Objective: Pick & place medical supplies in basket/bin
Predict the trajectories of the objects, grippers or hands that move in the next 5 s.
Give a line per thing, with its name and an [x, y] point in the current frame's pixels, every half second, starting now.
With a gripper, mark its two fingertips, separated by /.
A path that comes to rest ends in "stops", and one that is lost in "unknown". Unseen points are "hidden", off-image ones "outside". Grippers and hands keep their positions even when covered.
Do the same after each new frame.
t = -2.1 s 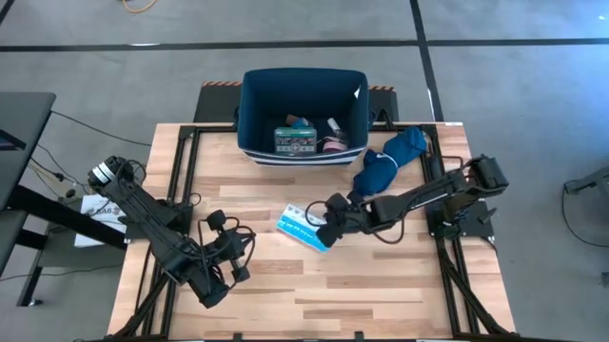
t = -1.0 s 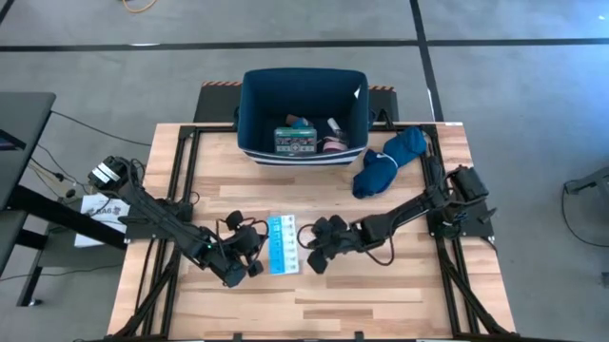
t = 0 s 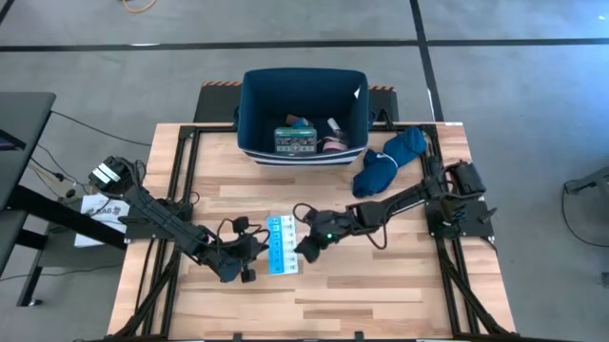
blue and white flat box: [283, 244] [283, 244] [283, 244] [283, 243] [284, 241] [272, 223] [244, 142] [259, 128] [283, 130] [289, 132] [289, 132]
robot's left gripper: [269, 247]/[269, 247] [269, 245]/[269, 245] [271, 247]/[271, 247] [269, 246]/[269, 246] [273, 246]/[273, 246] [261, 249]/[261, 249] [230, 227]/[230, 227] [231, 226]/[231, 226] [230, 220]/[230, 220] [223, 203]/[223, 203] [195, 164]/[195, 164]
robot's right gripper: [294, 252]/[297, 248] [295, 242]/[304, 236] [286, 243]/[295, 240] [280, 244]/[289, 241] [278, 246]/[284, 244] [267, 242]/[270, 239] [227, 166]/[228, 161] [296, 114]/[303, 108] [290, 136]/[297, 131] [289, 120]/[296, 113] [322, 137]/[325, 124]

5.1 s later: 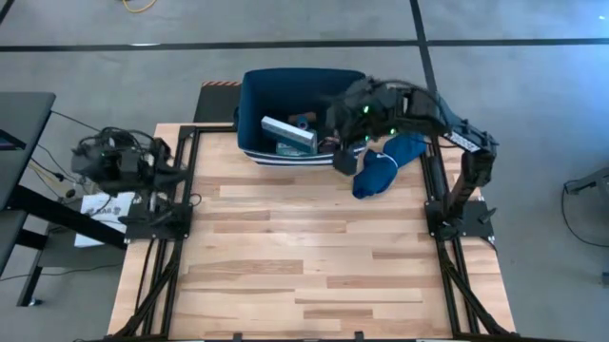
robot's left gripper: [193, 173]/[193, 173] [207, 184]/[207, 184] [205, 185]/[205, 185] [211, 196]/[211, 196] [211, 195]/[211, 195] [211, 191]/[211, 191] [210, 190]/[210, 190] [216, 197]/[216, 197] [223, 209]/[223, 209] [231, 215]/[231, 215] [235, 211]/[235, 211]
robot's right gripper: [319, 146]/[320, 133] [349, 151]/[350, 137] [370, 186]/[368, 172] [377, 200]/[376, 187] [373, 206]/[372, 194] [376, 210]/[374, 199] [387, 207]/[385, 195] [386, 208]/[384, 196] [384, 199]/[383, 189] stops

